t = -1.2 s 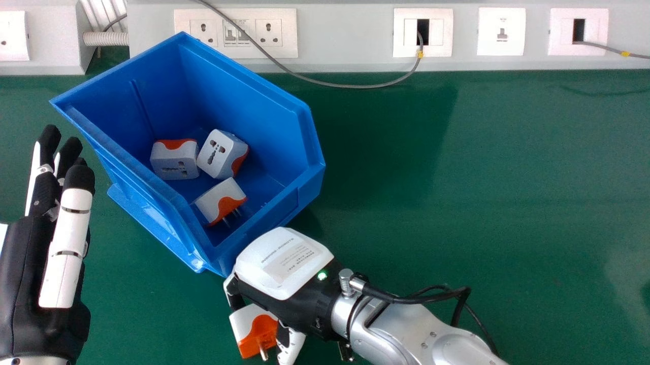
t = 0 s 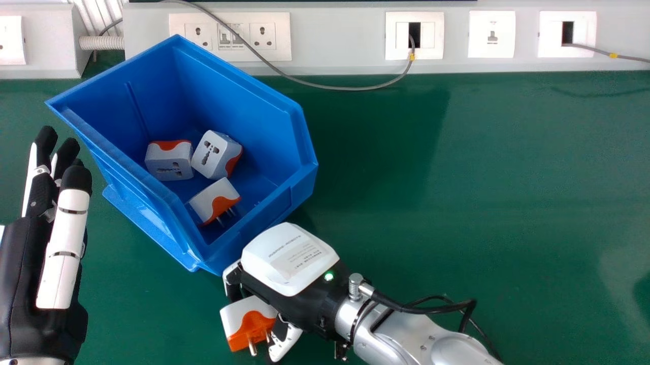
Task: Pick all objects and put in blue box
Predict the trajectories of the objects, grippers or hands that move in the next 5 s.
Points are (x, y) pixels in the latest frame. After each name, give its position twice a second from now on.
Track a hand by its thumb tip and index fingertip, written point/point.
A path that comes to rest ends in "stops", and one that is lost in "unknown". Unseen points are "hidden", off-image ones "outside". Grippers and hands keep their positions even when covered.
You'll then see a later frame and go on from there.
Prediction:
white and orange plug adapter: (249, 324) (246, 327) (257, 328) (272, 308) (276, 255) (280, 203) (241, 162) (197, 132) (190, 132) (196, 131) (203, 133)
left robot hand: (77, 168)/(48, 131) (77, 169)/(47, 132) (77, 169)/(47, 133) (78, 167)/(48, 133) (79, 167)/(49, 132) (81, 166)/(51, 132) (76, 167)/(46, 130) (70, 169)/(39, 130) (64, 176)/(33, 138) (62, 182)/(29, 144) (62, 185)/(29, 146)
right robot hand: (271, 357)/(237, 306) (270, 359)/(234, 308) (282, 360)/(244, 309) (295, 343)/(257, 287) (295, 296)/(260, 231) (295, 250)/(263, 175) (258, 207)/(224, 135) (218, 173)/(182, 107) (213, 169)/(179, 109) (221, 167)/(187, 109) (225, 170)/(195, 111)

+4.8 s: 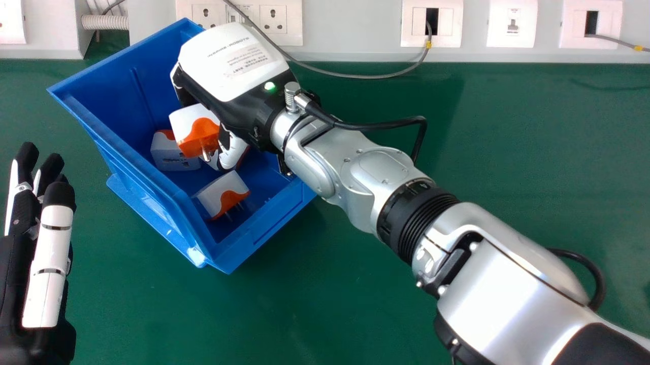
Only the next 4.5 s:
white and orange plug adapter: (197, 131) (211, 138) (199, 149) (179, 162) (168, 170) (168, 170) (168, 173) stops
left robot hand: (61, 186)/(28, 146) (63, 184)/(29, 145) (64, 181)/(30, 143) (65, 179)/(30, 141) (64, 177)/(29, 140) (60, 176)/(25, 139) (60, 173)/(29, 137) (68, 178)/(37, 142) (75, 183)/(45, 146) (81, 187)/(52, 150)
right robot hand: (221, 166)/(188, 108) (231, 175)/(205, 114) (233, 180)/(201, 103) (234, 186)/(191, 87) (234, 180)/(178, 59) (233, 159)/(158, 14) (309, 162)/(327, 0) (395, 156)/(394, 46) (481, 149)/(460, 92) (550, 144)/(514, 129)

